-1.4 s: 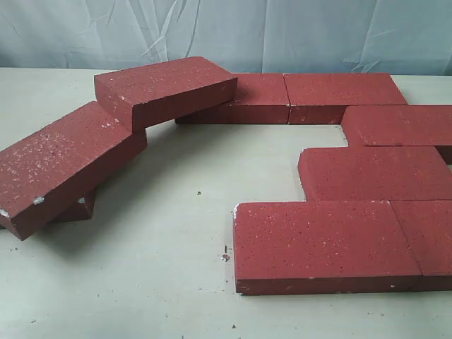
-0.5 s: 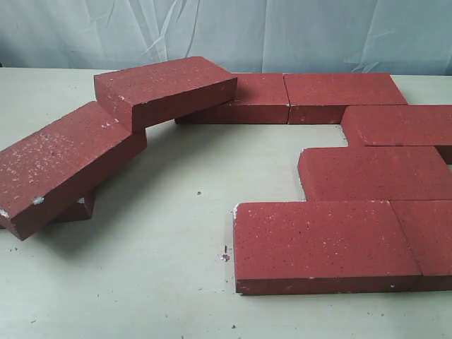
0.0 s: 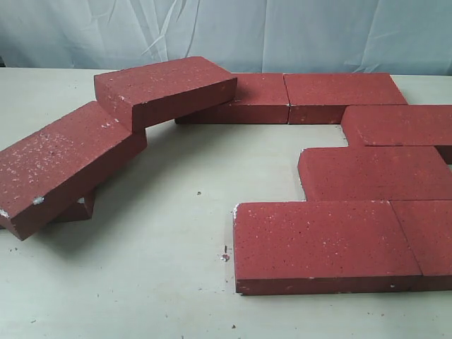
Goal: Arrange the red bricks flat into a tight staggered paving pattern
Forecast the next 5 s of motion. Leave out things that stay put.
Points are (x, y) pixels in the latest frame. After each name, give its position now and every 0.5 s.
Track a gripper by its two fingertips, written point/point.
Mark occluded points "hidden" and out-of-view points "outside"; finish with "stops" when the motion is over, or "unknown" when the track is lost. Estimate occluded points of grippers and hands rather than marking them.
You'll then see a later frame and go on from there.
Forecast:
red brick: (166, 93) (166, 93) (166, 93) (166, 93) (166, 93) (166, 93) (166, 93) (166, 93) (166, 93) (167, 93) (160, 80)
robot's left gripper: outside outside outside outside outside (10, 72)/(11, 73) (22, 76)/(22, 77) (23, 76)/(23, 76) stops
robot's right gripper: outside outside outside (335, 4)/(335, 4) (250, 41)/(250, 41) (241, 72)/(242, 74) (180, 76)/(193, 127) (165, 76)/(174, 128) (155, 78)/(164, 127) (152, 74)/(159, 123) (151, 70)/(153, 97)

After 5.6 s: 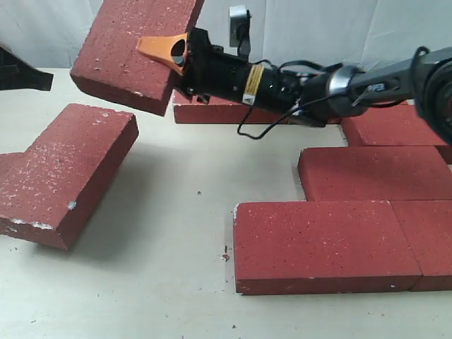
red brick: (138, 44) (177, 89) (180, 141) (163, 155) (170, 160) (174, 159) (171, 159) (170, 160) (174, 158) (183, 153) (191, 147)
robot's left gripper: (21, 69)/(22, 69) (20, 66)/(20, 66) (21, 66)/(21, 66) (22, 67)/(22, 67) (26, 74)/(26, 74) (77, 107)/(77, 107) (66, 105)/(67, 105) (67, 101)/(68, 101) (68, 101)/(69, 101) stops
robot's right gripper: (143, 45)/(151, 66) (178, 108)/(191, 121) (184, 152)/(199, 165) (184, 150)/(208, 166) (216, 116)/(225, 125) (127, 99)/(128, 99) (226, 26)/(227, 25) (208, 95)/(208, 95) (134, 163)/(134, 163) (144, 185)/(144, 185) (213, 107)/(213, 107)

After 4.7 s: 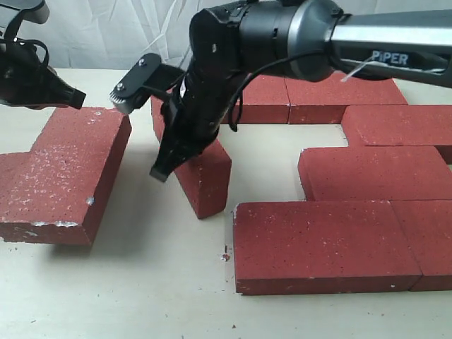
red brick: (191, 150) (191, 144) (192, 138) (204, 121) (209, 114) (208, 114) (208, 114) (202, 119) (191, 129) (200, 121) (207, 115)
robot's left gripper: (70, 101)/(70, 101) (73, 99)/(73, 99) (73, 99)/(73, 99) (73, 99)/(73, 100) (89, 104)/(89, 104) (121, 87)/(121, 87) (145, 58)/(145, 58) (121, 42)/(121, 42) (99, 24)/(99, 24) (97, 60)/(98, 60) (116, 86)/(116, 86)
robot's right gripper: (174, 159)/(175, 159) (221, 106)/(221, 105) (170, 199)/(170, 198) (250, 115)/(250, 115) (310, 80)/(310, 80) (290, 127)/(290, 127) (273, 53)/(273, 53) (239, 72)/(239, 72) (211, 99)/(211, 99) (200, 117)/(200, 117) (291, 127)/(291, 127)

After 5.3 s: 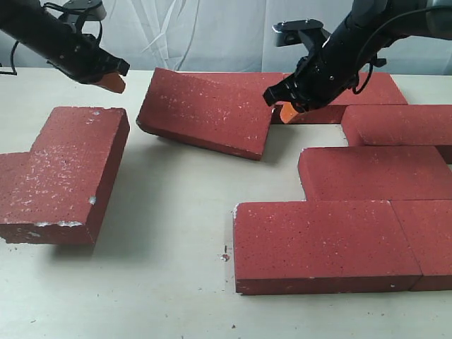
red brick: (206, 113) (206, 113) (204, 113) (212, 131) (220, 151) (220, 152) (218, 154) (212, 156) (211, 147) stops
white-speckled red brick: (67, 174) (67, 174) (67, 174) (67, 174) (68, 174) (68, 174) (68, 174) (65, 174) (71, 173) (76, 172) (83, 170)
robot's left gripper: (123, 88)/(123, 88) (140, 93)/(140, 93) (145, 100)/(145, 100) (143, 92)/(143, 92) (139, 126)/(140, 126) (134, 94)/(134, 94) (160, 175)/(160, 176) (143, 172)/(143, 172) (138, 142)/(138, 142) (142, 144)/(142, 144) (144, 147)/(144, 147)
robot's right gripper: (285, 118)/(285, 118) (282, 134)/(282, 134) (270, 133)/(270, 133) (275, 113)/(275, 113) (292, 125)/(292, 125) (284, 119)/(284, 119) (265, 172)/(265, 172) (243, 194)/(243, 194) (248, 179)/(248, 179) (244, 172)/(244, 172) (244, 177)/(244, 177)

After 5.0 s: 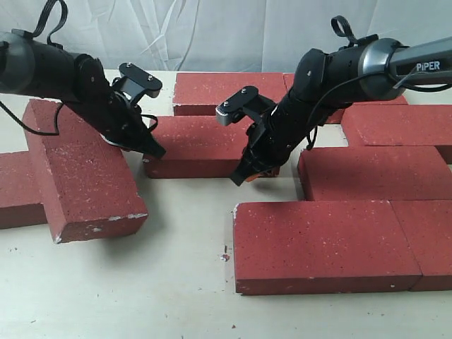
red brick: (212, 146) (217, 140) (226, 137) (228, 137) (238, 137) (251, 137) (251, 137) (251, 137) (271, 135) (293, 135) (293, 135)
robot's left gripper: (144, 147)/(144, 147) (149, 138)/(150, 138) (160, 128)/(160, 128) (152, 130)/(153, 130) (173, 142)/(173, 142) (184, 143)/(184, 143) (169, 146)/(169, 146) (185, 146)/(185, 146) (205, 143)/(205, 143) (226, 143)/(227, 143) (228, 143)/(229, 143)
robot's right gripper: (244, 177)/(244, 177) (250, 159)/(250, 159) (253, 163)/(253, 163) (253, 178)/(253, 178) (252, 169)/(252, 169) (265, 162)/(265, 162) (286, 157)/(286, 157) (327, 135)/(327, 135) (358, 122)/(358, 122) (356, 120)/(357, 120) (355, 117)/(355, 117)

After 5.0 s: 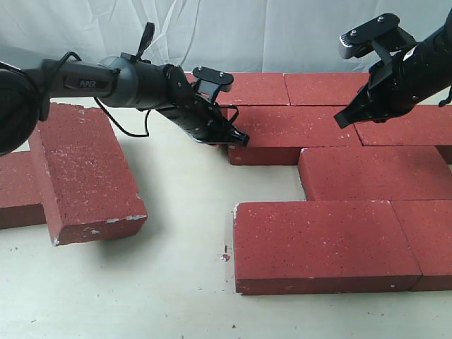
white-speckled red brick: (84, 171) (84, 171) (84, 171) (84, 171) (84, 171) (83, 161) (104, 127) (161, 145) (177, 166) (171, 168) (162, 171)
robot's left gripper: (228, 143)/(229, 143) (206, 143)/(206, 143) (123, 77)/(123, 77) (37, 47)/(38, 47) (50, 85)/(51, 85) (70, 99)/(70, 99) (65, 81)/(65, 81) (109, 125)/(109, 125) (105, 133)/(105, 133) (97, 121)/(98, 121) (100, 136)/(100, 136)
robot's right gripper: (355, 117)/(355, 117) (353, 115)/(353, 115) (292, 119)/(292, 119) (180, 211)/(180, 211) (128, 259)/(128, 259) (120, 224)/(120, 224) (163, 159)/(163, 159) (247, 147)/(247, 147) (264, 163)/(264, 163) (249, 160)/(249, 160) (238, 163)/(238, 163)

